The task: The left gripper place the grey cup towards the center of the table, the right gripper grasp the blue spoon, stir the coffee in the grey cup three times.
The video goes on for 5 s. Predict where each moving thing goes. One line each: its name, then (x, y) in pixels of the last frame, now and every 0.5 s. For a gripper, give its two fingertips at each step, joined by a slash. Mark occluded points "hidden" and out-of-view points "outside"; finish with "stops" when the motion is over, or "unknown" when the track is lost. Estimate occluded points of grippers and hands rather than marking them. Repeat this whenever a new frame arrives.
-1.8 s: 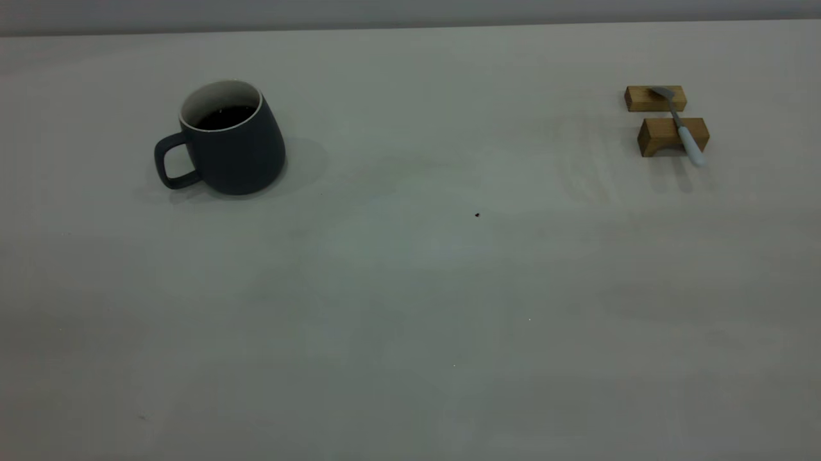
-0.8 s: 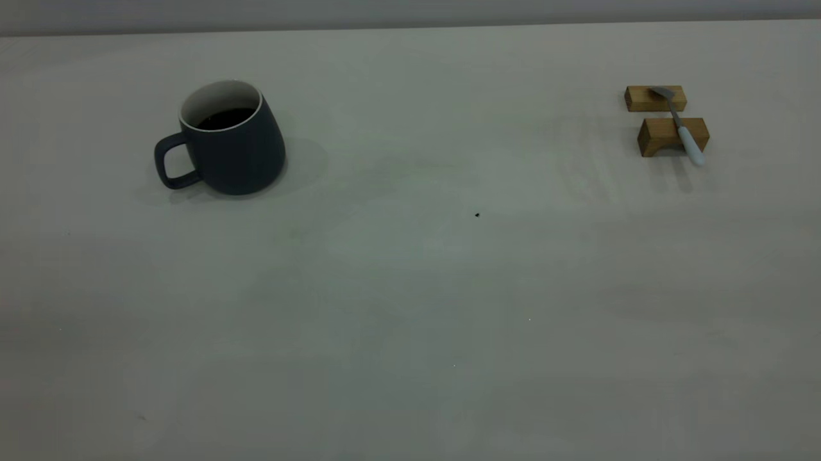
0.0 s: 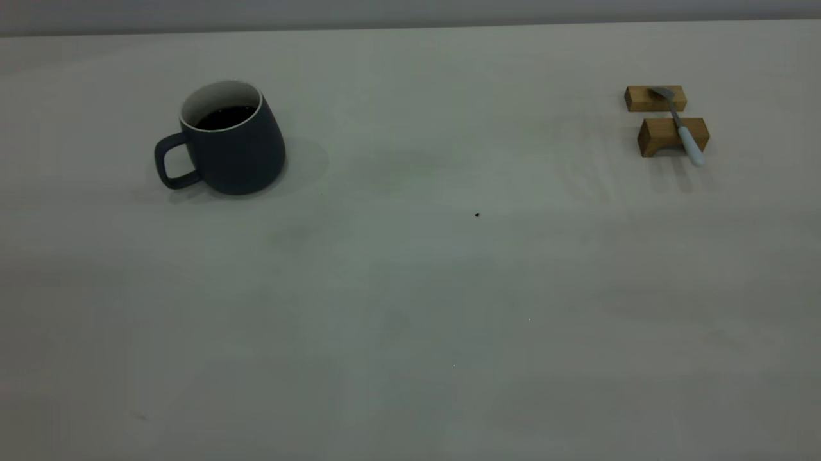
dark grey cup of coffee: (226, 138) (226, 138) (226, 138) (226, 138) (226, 138) (246, 140) (281, 145) (361, 145) (430, 134) (447, 136) (448, 138)
robot's left gripper: outside outside outside/(14, 79) (106, 95)/(140, 128) (149, 108)/(178, 141) (162, 120)/(172, 132) (217, 125)/(227, 138) (315, 126)/(323, 141) (385, 108)/(393, 123) (399, 112)/(407, 127) (396, 113)/(408, 137)

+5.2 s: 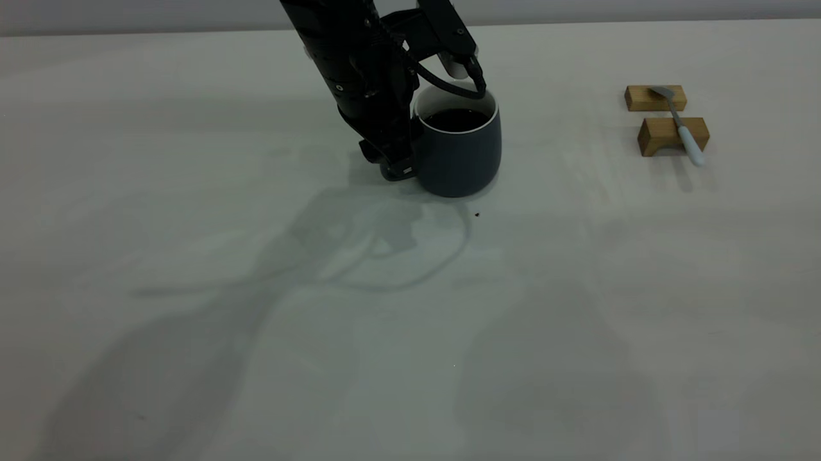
robot's left gripper: (392, 108)/(411, 145) outside/(358, 28) outside outside outside stops

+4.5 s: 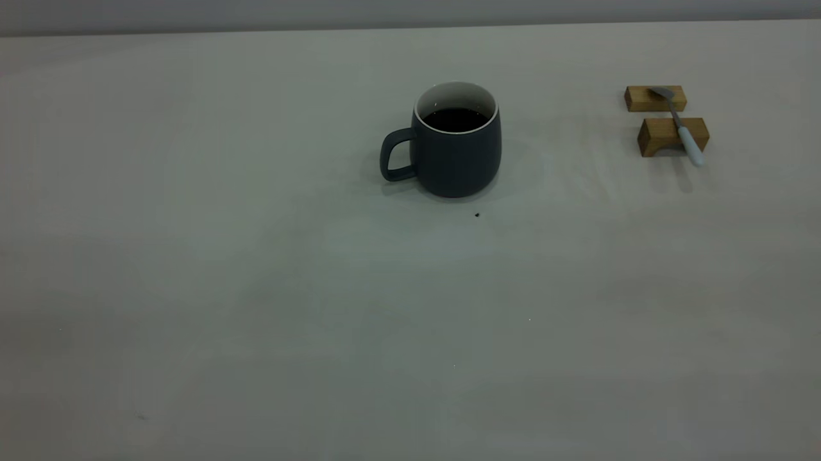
blue-handled spoon: (680, 125) (680, 125) (680, 125) (680, 125) (680, 125) (680, 124) (680, 124) (637, 75) (568, 3) hidden (438, 18)
robot's right gripper: outside outside outside (748, 100)/(818, 95) (688, 146)/(747, 140) (676, 165)/(730, 157) (689, 162)/(712, 158) (654, 101)/(666, 104) outside outside outside

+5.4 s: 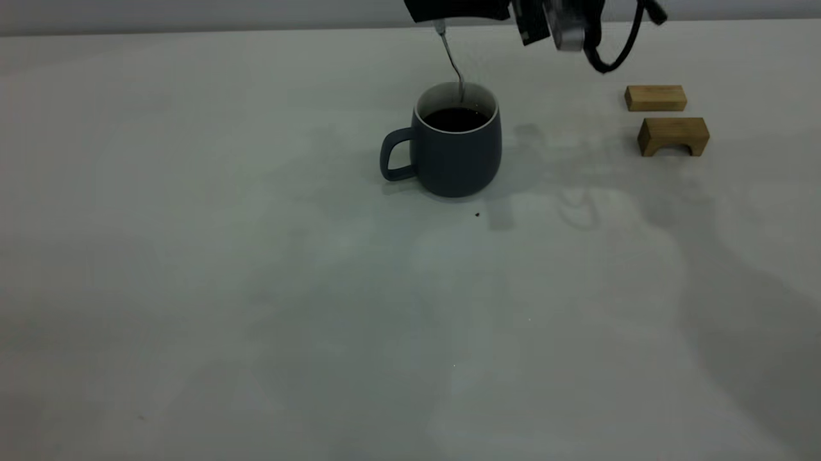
blue-handled spoon: (448, 51) (442, 75) (446, 91) (466, 102) (441, 100) (457, 103) (440, 100) (448, 102) (464, 105) (438, 88) (453, 97)
robot's right gripper: outside/(416, 3) (415, 17)/(415, 27) (424, 41)/(422, 52) (448, 59)/(447, 67) (411, 49)/(410, 59) (444, 61)/(444, 72) (412, 61)/(411, 69) (429, 60)/(429, 71) (441, 65)/(440, 72) (413, 39)/(412, 50) (443, 51)/(443, 63)

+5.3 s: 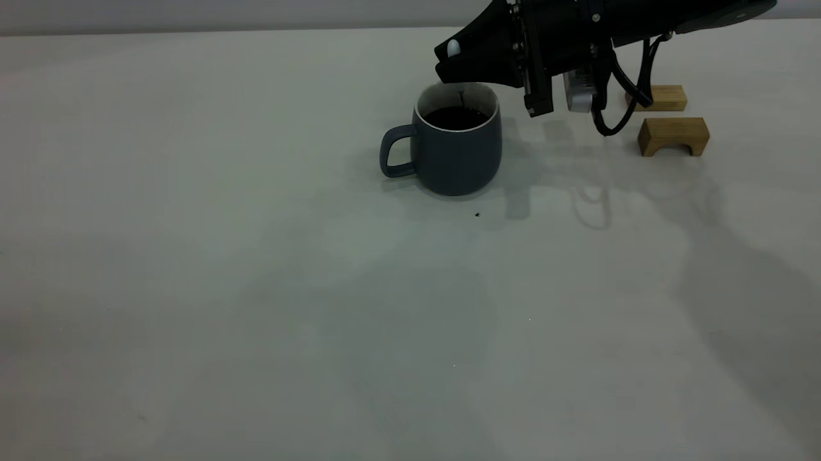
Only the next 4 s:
blue-handled spoon: (462, 102) (463, 112) (460, 124) (456, 135) stops
robot's right gripper: (446, 57)/(447, 69) (449, 64)/(452, 92) (441, 55)/(455, 111) (513, 6)/(565, 58) outside outside stops

